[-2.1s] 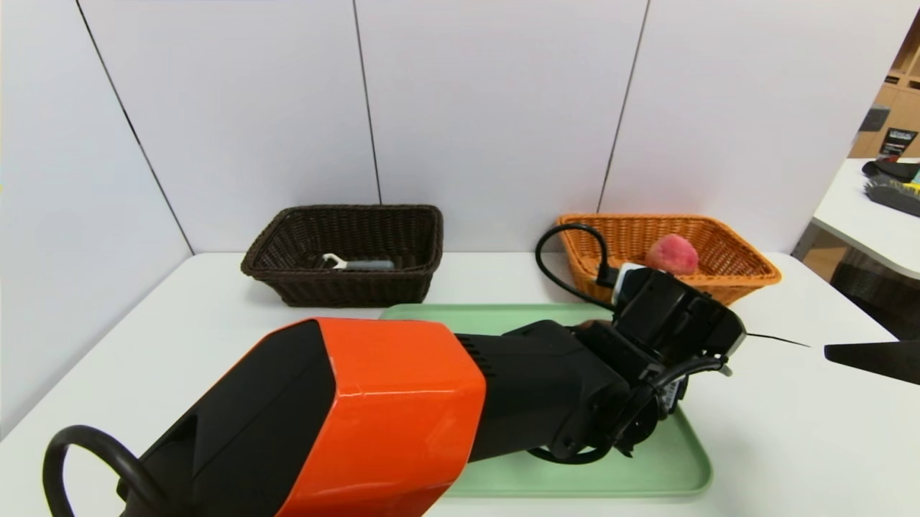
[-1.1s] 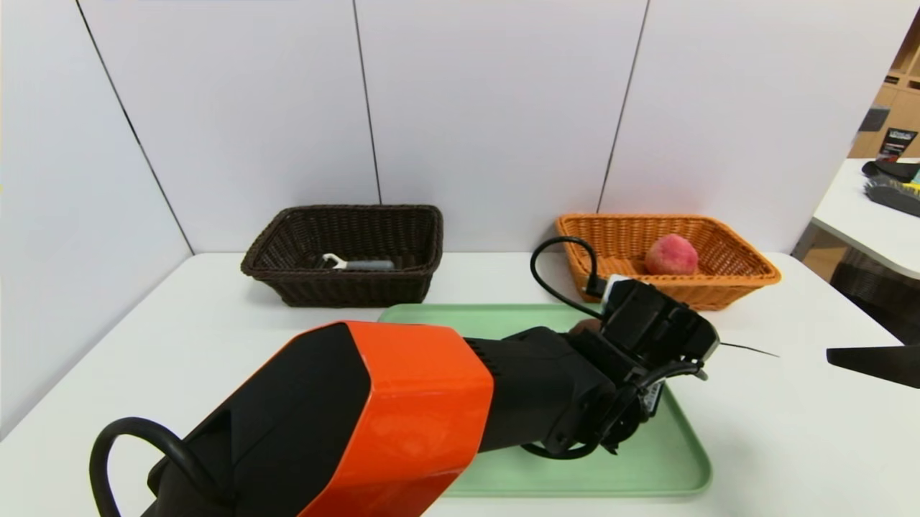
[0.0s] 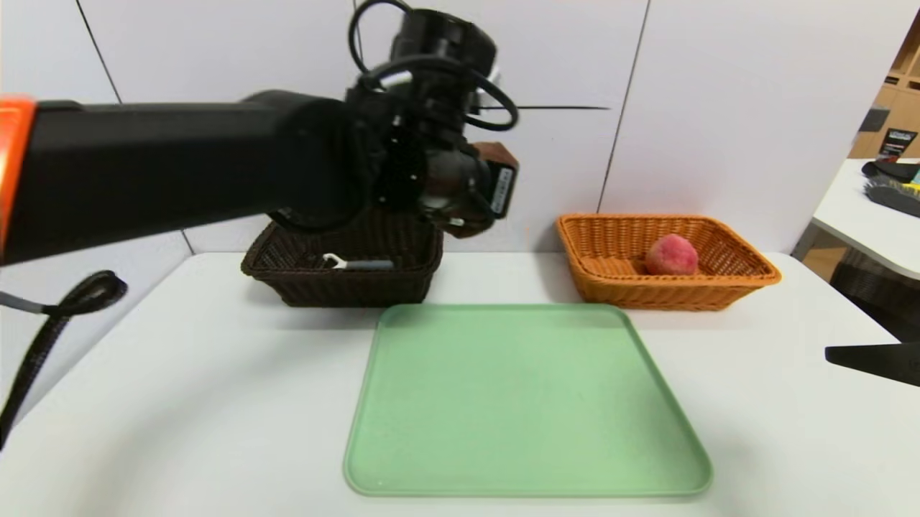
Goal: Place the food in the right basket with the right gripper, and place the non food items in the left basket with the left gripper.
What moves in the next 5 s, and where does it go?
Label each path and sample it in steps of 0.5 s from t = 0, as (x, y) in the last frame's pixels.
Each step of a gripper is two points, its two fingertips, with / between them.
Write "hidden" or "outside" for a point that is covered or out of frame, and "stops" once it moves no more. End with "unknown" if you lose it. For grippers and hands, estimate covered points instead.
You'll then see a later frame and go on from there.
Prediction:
brown folded cloth: (476, 184) (381, 172) (354, 196) (361, 228) (371, 238) (378, 247) stops
left gripper: (464, 178)/(492, 190) (377, 168)/(398, 181) (354, 199)/(372, 213) (360, 230)/(377, 249) (360, 224)/(378, 250) (356, 218)/(374, 249) (332, 217)/(345, 236) (307, 216)/(317, 224) outside outside outside
right gripper: (827, 358)/(827, 350) (825, 354)/(825, 347) (825, 355)/(825, 348) (825, 358)/(825, 351) (823, 358)/(823, 351) (824, 357)/(824, 349) (830, 344)/(831, 336) (836, 332)/(838, 323) outside outside outside

